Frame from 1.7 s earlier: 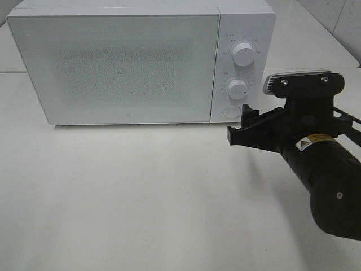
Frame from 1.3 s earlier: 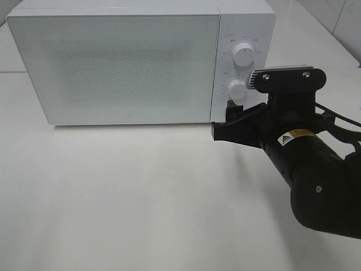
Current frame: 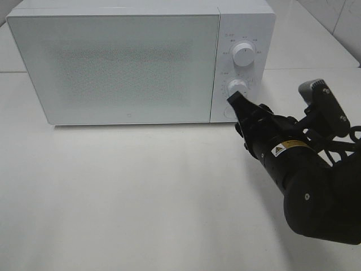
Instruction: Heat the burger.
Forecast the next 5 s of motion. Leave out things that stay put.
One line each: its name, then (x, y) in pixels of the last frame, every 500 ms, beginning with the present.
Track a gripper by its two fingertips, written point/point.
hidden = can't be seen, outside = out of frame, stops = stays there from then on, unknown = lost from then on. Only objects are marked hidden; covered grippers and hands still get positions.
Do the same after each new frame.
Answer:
white microwave door: (120, 69) (120, 69) (120, 69) (120, 69) (120, 69) (120, 69) (120, 69) (115, 83) (89, 111) (65, 128) (53, 134)
right gripper: (239, 117)/(250, 124) (237, 117)/(245, 122) (234, 116)/(239, 121) (231, 116)/(233, 120) (231, 114)/(233, 118) (231, 112)/(233, 116) (231, 111)/(232, 115) (230, 110)/(231, 114) (230, 110)/(231, 113) (229, 109)/(231, 113) (226, 111)/(228, 115)

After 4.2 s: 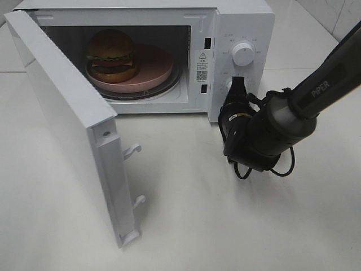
white microwave door: (74, 123) (59, 131) (53, 134) stops
right gripper: (230, 110)/(231, 113) (229, 108)/(230, 112) (221, 117)/(224, 121) (210, 134)/(214, 136) (221, 152)/(225, 154) (245, 140)/(247, 144) (259, 121)/(260, 127) (251, 117)/(254, 132) (227, 106)/(233, 135) (192, 98)/(198, 127) (171, 94)/(176, 121)

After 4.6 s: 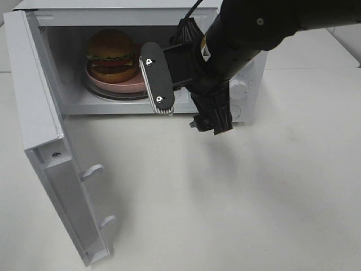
pink plate: (130, 68) (130, 68) (130, 68) (130, 68) (130, 68) (130, 68) (131, 70) (131, 71) (133, 74) (136, 78) (139, 82)
burger: (112, 56) (112, 56) (112, 56) (112, 56) (112, 56) (112, 56) (113, 56) (113, 57) (114, 62) (115, 67) (115, 71)
right gripper: (185, 97)/(191, 125) (167, 93)/(172, 120) (149, 89)/(153, 115) (134, 86)/(138, 109) (133, 82)/(135, 103) (130, 81)/(131, 102) (130, 85)/(129, 98) (130, 88)/(129, 96) (132, 91)/(132, 99) (136, 97)/(137, 105) (141, 104)/(143, 111)

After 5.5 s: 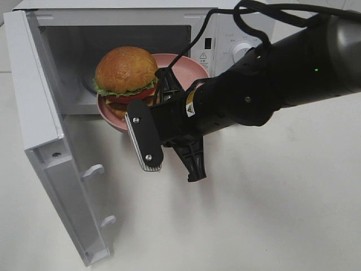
pink plate: (153, 93) (183, 104) (218, 117) (256, 129) (325, 120) (358, 107) hidden hidden (360, 161) (360, 172) (360, 184)
burger: (127, 82) (156, 89) (188, 99) (223, 107) (296, 93) (350, 84) hidden hidden hidden hidden hidden
right gripper: (156, 116)/(159, 124) (183, 134)/(184, 142) (214, 158)/(217, 171) (250, 177)/(254, 191) (322, 163)/(324, 177) (358, 142)/(358, 153) (360, 154)/(360, 164) (360, 174)/(360, 182) (359, 170)/(358, 179) (353, 168)/(349, 181) (347, 166)/(339, 183)

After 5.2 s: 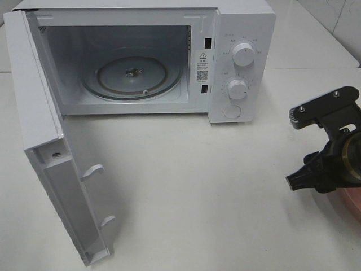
right gripper: (345, 165)/(336, 183) (341, 154)/(324, 178) (360, 172)/(358, 196) outside outside outside outside outside outside outside outside

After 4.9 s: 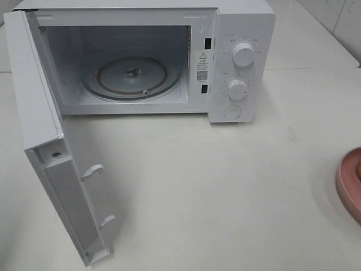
white microwave door: (53, 134) (53, 134) (53, 134) (53, 134) (61, 129) (95, 104) (117, 83) (120, 72) (120, 70) stops
left gripper: outside outside outside outside (31, 100)/(35, 107) (74, 88)/(77, 94) (116, 77)/(119, 82) (146, 66)/(150, 71) (168, 59)/(173, 63) (168, 69)/(175, 73) (169, 79)/(177, 83)

